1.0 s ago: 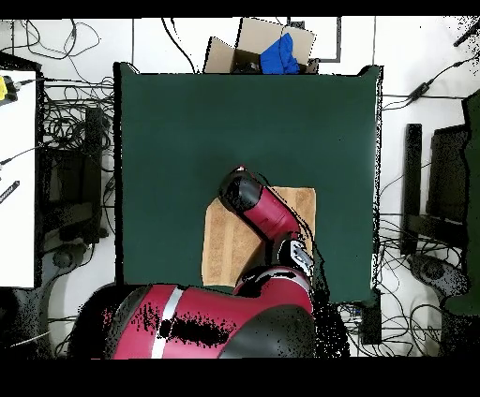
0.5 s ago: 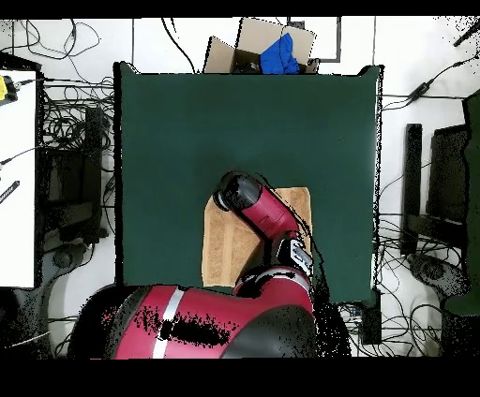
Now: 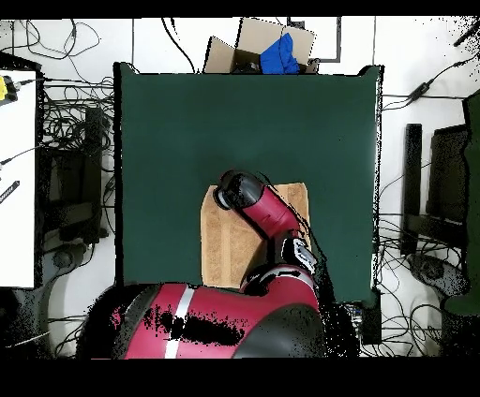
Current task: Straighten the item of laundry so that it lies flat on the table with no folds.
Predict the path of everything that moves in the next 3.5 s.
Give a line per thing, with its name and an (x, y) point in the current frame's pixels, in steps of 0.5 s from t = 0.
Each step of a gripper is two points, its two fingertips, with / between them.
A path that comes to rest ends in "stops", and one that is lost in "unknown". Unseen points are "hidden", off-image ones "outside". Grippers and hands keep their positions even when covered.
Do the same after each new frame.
tan towel: (256, 235) (256, 235) (256, 235) (259, 228) stops
gripper: (235, 186)/(236, 187) (235, 185)/(235, 185) (235, 182)/(235, 182) (251, 166)/(251, 166) (264, 146)/(264, 146) (258, 149)/(258, 149) (246, 168)/(246, 168) (239, 192)/(239, 192)

